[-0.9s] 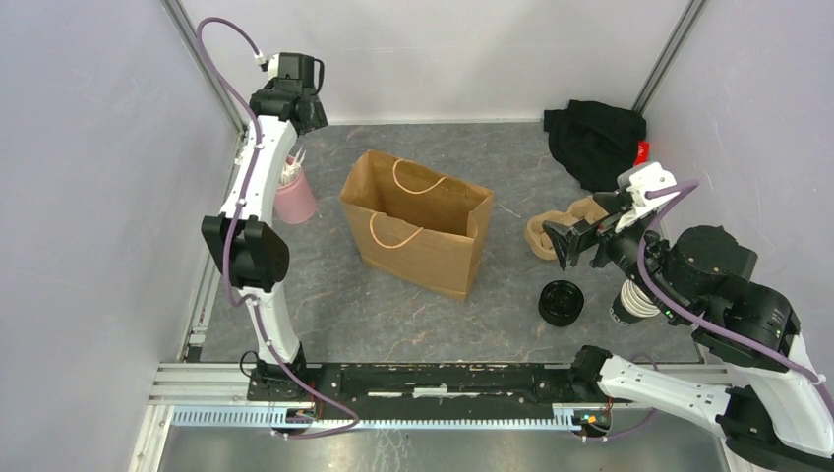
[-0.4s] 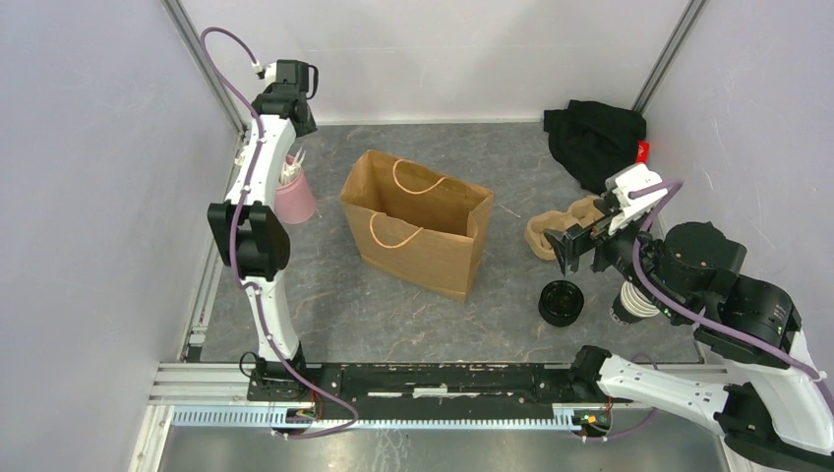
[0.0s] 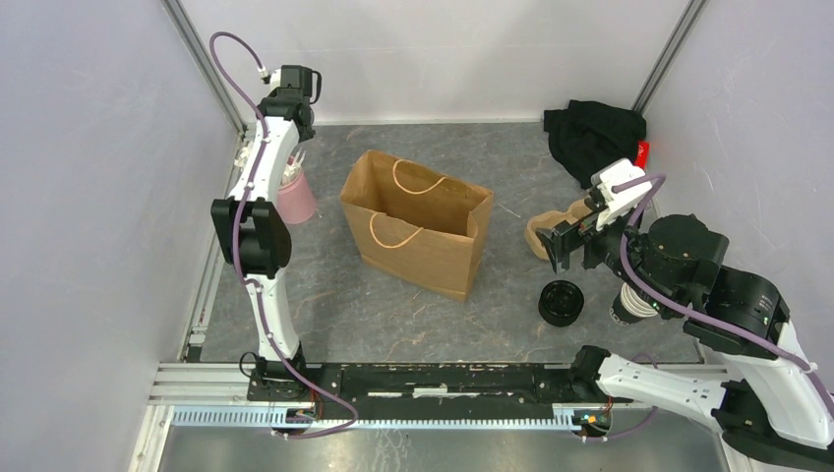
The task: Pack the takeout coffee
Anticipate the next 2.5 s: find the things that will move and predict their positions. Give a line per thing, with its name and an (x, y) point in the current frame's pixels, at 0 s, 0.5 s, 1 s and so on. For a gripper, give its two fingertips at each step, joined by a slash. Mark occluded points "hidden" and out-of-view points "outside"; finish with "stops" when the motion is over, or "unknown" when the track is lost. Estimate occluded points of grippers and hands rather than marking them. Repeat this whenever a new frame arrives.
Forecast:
white wrapped straw: hidden hidden (266, 115) (295, 96) (346, 162) (415, 218)
robot's left gripper: (285, 142)/(295, 139) (284, 134)/(284, 134) (241, 75)/(241, 75) (255, 72)/(255, 72) (318, 130)/(318, 130) (315, 147)/(342, 140)
robot's right gripper: (536, 226)/(579, 199) (535, 226)/(578, 200) (547, 222)/(590, 198) (547, 222)/(589, 198) (551, 226)/(593, 203) (558, 217)/(604, 201)

